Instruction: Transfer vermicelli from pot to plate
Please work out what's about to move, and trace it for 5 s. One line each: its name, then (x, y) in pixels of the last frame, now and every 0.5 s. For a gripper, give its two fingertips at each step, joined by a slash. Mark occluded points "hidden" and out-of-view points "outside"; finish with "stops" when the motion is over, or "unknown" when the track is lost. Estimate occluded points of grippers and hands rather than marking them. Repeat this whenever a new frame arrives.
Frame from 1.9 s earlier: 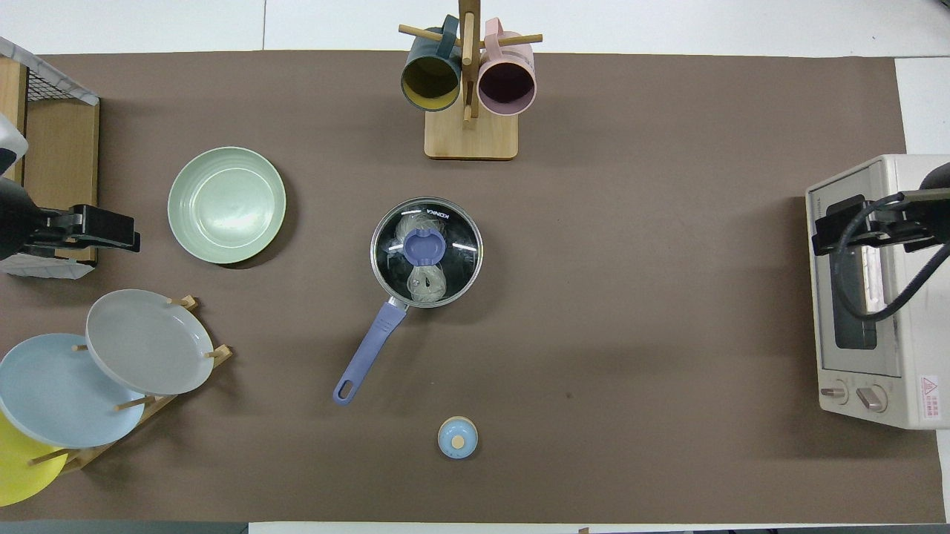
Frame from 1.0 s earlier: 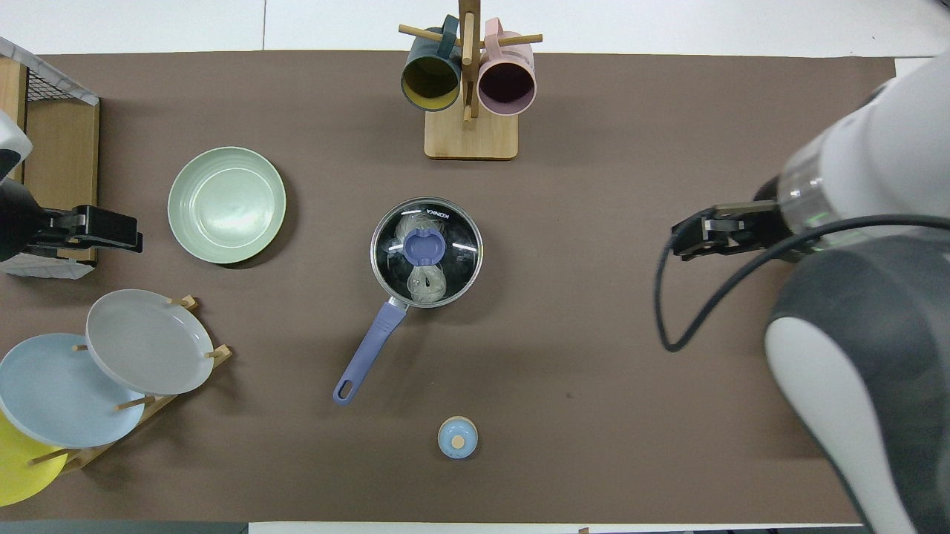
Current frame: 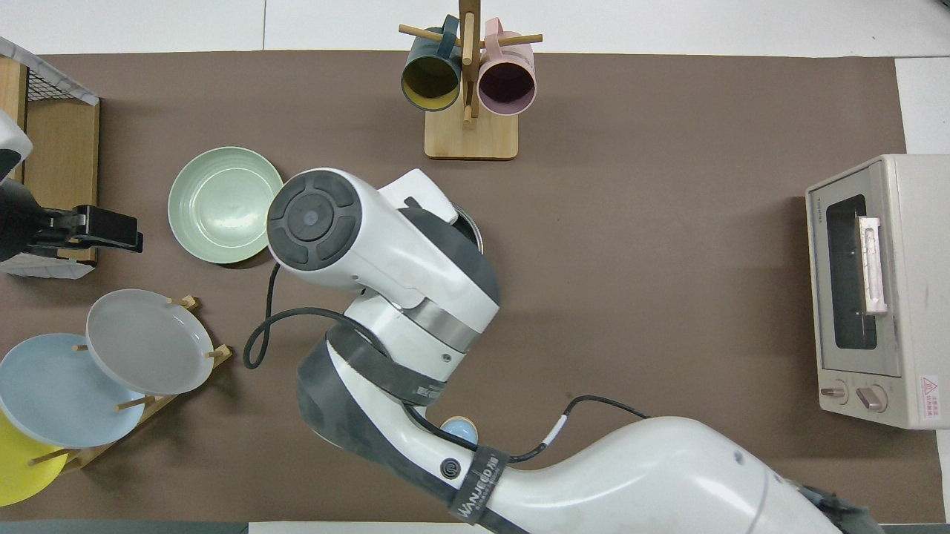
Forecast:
robot's right gripper: (424, 267)/(363, 262) (442, 241)/(383, 235) (450, 240)/(393, 237) (447, 242)/(399, 240) (446, 242)/(403, 241) (443, 244)/(400, 243) (446, 247)/(389, 246) (443, 248)/(397, 247) (442, 248)/(402, 248) (446, 247)/(406, 249) (470, 232)/(426, 235)

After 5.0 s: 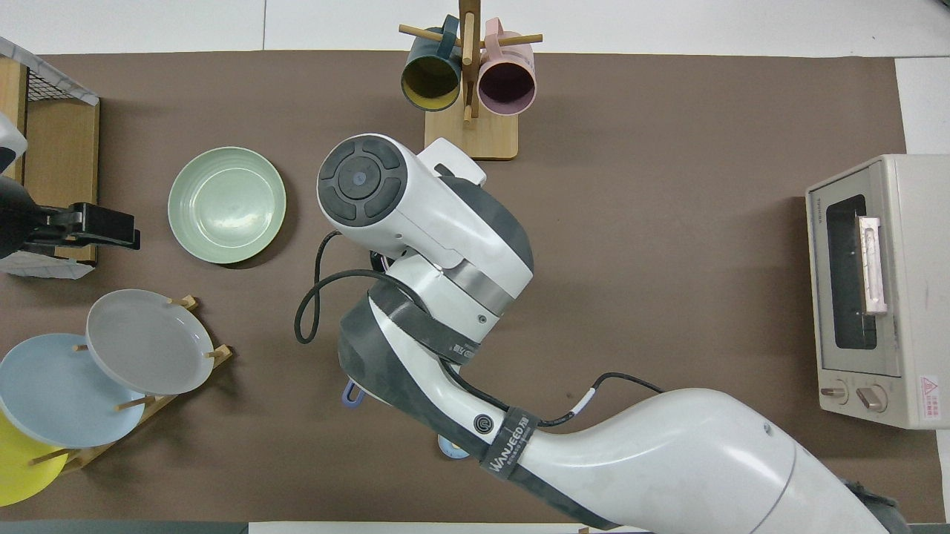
glass lid with blue knob: hidden (557, 206) (677, 221) (697, 235) (686, 249) (696, 235) (695, 220) (692, 209) stops
white vermicelli bundle: hidden (420, 254) (420, 254) (420, 254) (420, 254) (420, 254) (424, 254) (413, 245) (371, 220) (271, 189) (207, 177)
robot's left gripper: (128, 234)/(46, 240) (207, 219)/(130, 227) (387, 202)/(328, 220) (431, 225)/(376, 239) (452, 249)/(398, 254) (456, 260)/(405, 264) (435, 260)/(421, 261) (421, 245)/(407, 247) (381, 225)/(367, 228) (282, 188)/(266, 192) (190, 180)/(175, 182)
robot's right gripper: (473, 230)/(428, 233) (592, 197)/(544, 205) (716, 208)/(670, 218) (729, 232)/(688, 238) (716, 246)/(677, 249) (729, 232)/(692, 236) (724, 213)/(688, 217) (718, 200)/(682, 204) (726, 199)/(677, 205) (767, 202)/(707, 208) (845, 220)/(773, 224)

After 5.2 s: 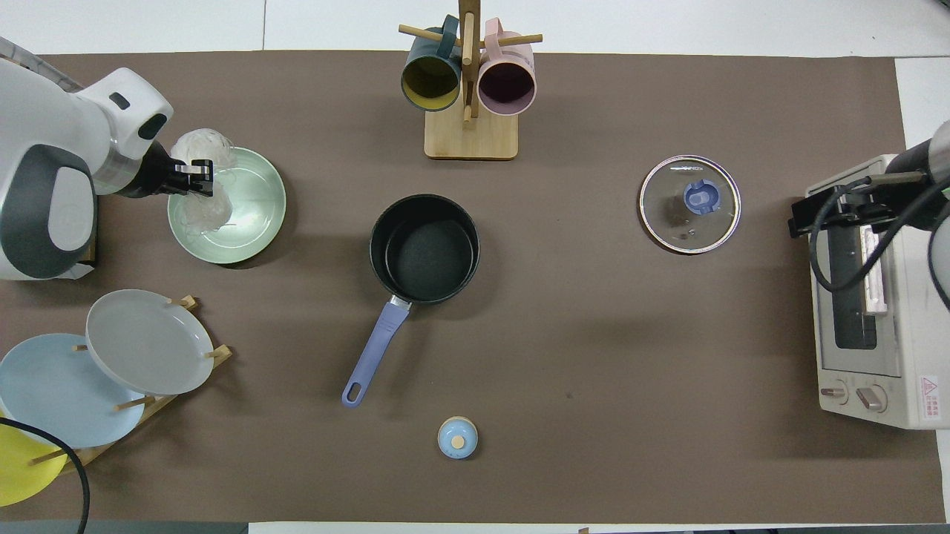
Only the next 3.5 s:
white vermicelli bundle: (203, 179) (219, 199) (230, 200) stops
robot's left gripper: (208, 189)/(193, 190) (219, 210)/(206, 210) (231, 206)/(218, 206) (235, 210)/(224, 209) (229, 206)/(177, 202) (171, 195)/(101, 195) (127, 225)/(48, 230) (139, 238)/(61, 241)
robot's right gripper: (882, 230)/(803, 234) (905, 257)/(822, 262) (902, 256)/(820, 260) (910, 254)/(829, 256) (911, 250)/(829, 252) (909, 248)/(827, 250) (903, 246)/(820, 252) (904, 236)/(821, 241)

